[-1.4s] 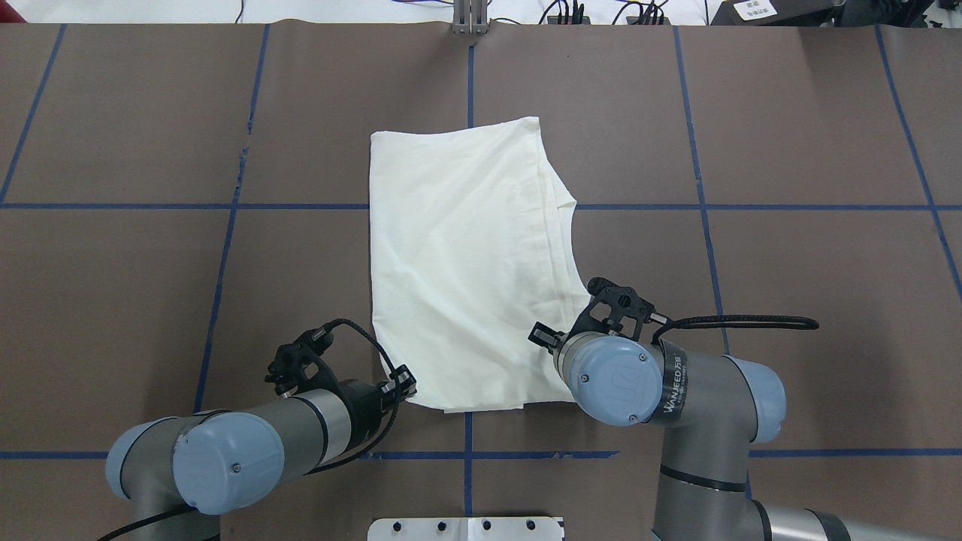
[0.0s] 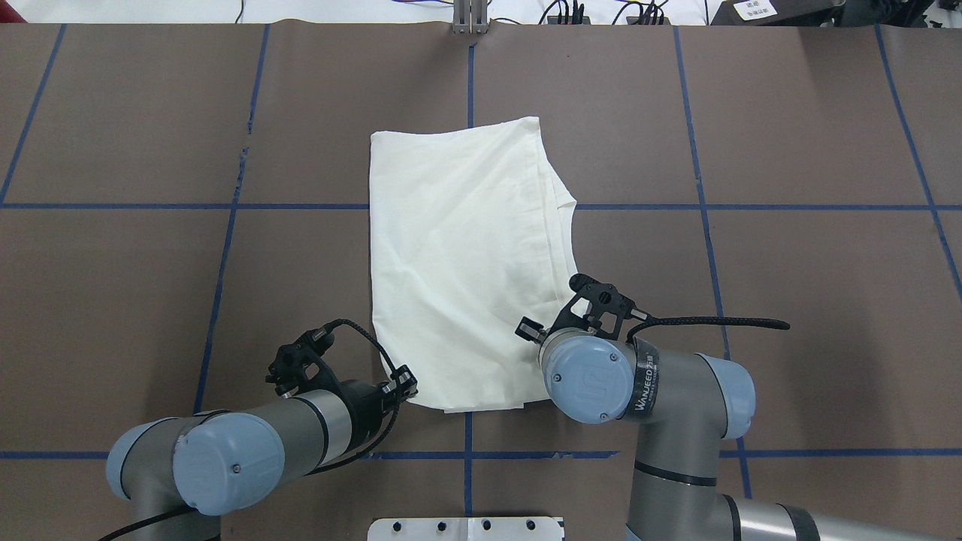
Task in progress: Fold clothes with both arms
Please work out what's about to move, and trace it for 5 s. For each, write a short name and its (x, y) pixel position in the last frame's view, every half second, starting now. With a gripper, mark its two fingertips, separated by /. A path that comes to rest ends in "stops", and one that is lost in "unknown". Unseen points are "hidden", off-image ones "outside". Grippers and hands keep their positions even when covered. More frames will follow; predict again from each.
white garment: (472, 270) (476, 290) (481, 310) (484, 328) (482, 327) (482, 300) (484, 289) (486, 283) stops
robot's left gripper: (411, 388)/(413, 387) (412, 388)/(414, 387) (397, 397)/(399, 396) (372, 411)/(374, 409) (380, 384)/(382, 383) (382, 310)/(384, 309) (386, 266)/(388, 265) (395, 242)/(397, 241) (403, 241)/(405, 240) (384, 242)/(411, 235) (333, 225)/(392, 220)
robot's right gripper: (545, 336)/(564, 346) (551, 337)/(553, 338) (556, 331)/(559, 333) (583, 369)/(586, 371) (574, 361)/(577, 363) (565, 313)/(568, 315) (556, 278)/(559, 280) (550, 257)/(553, 258) (552, 256)/(555, 258) (537, 243)/(563, 255) (503, 245)/(558, 262)

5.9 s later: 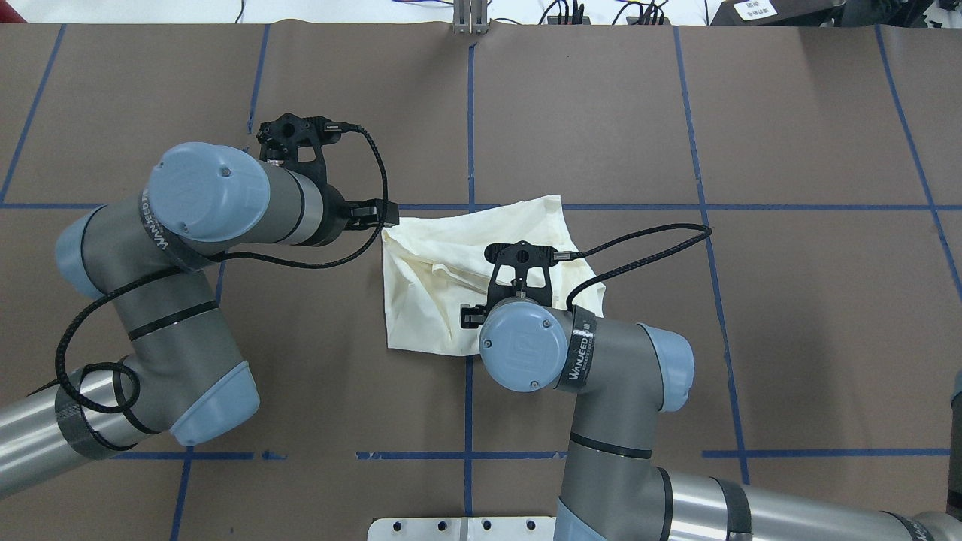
robot's left gripper: (329, 224)/(387, 219) (328, 224)/(387, 219) (328, 223)/(387, 219) (325, 226)/(384, 222) (343, 255)/(401, 248) (381, 305)/(428, 293) (395, 300)/(424, 291) (394, 281)/(422, 271) (405, 277)/(429, 269) (411, 278)/(421, 274) (406, 282)/(407, 282)
robot's right gripper: (488, 311)/(544, 312) (496, 302)/(551, 303) (513, 245)/(567, 246) (538, 172)/(591, 175) (523, 151)/(578, 159) (525, 153)/(580, 161) (531, 156)/(586, 164) stops

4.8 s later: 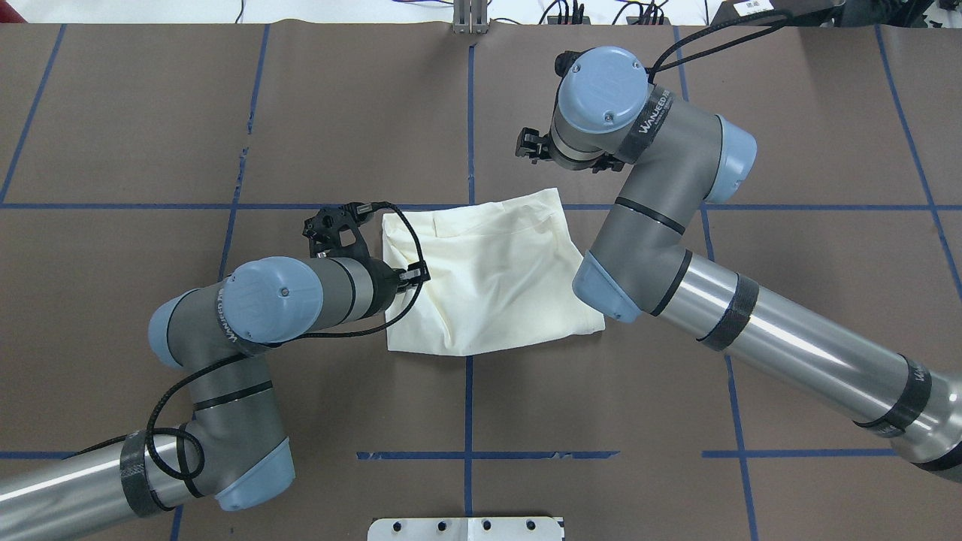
white garment: (487, 275) (484, 275) (475, 277) (466, 280) (466, 280) (466, 280) (466, 280) (465, 280) (460, 281) stops
robot's left gripper: (411, 280)/(416, 278) (393, 286)/(395, 286) (378, 290)/(379, 289) (370, 290)/(371, 290) (358, 291)/(387, 284) (337, 304)/(386, 294) (362, 316)/(394, 308) (373, 320)/(388, 317) (371, 318)/(372, 317) (360, 311)/(378, 307) (358, 308)/(410, 298)

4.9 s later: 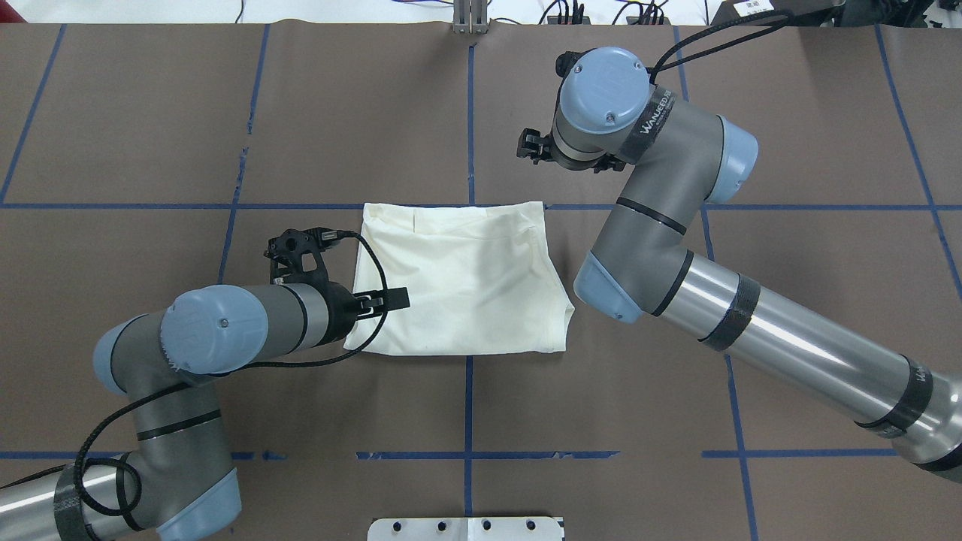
robot's left gripper: (355, 308)/(403, 299) (374, 309)/(424, 297) (352, 318)/(402, 307) (348, 319)/(398, 309) (327, 275)/(381, 271) (192, 208)/(253, 225) outside/(15, 169) outside outside outside outside
robot's right gripper: (538, 159)/(593, 167) (538, 159)/(593, 167) (540, 159)/(595, 167) (542, 158)/(597, 166) (544, 156)/(599, 164) (632, 140)/(692, 140) (843, 163)/(906, 149) outside outside outside outside

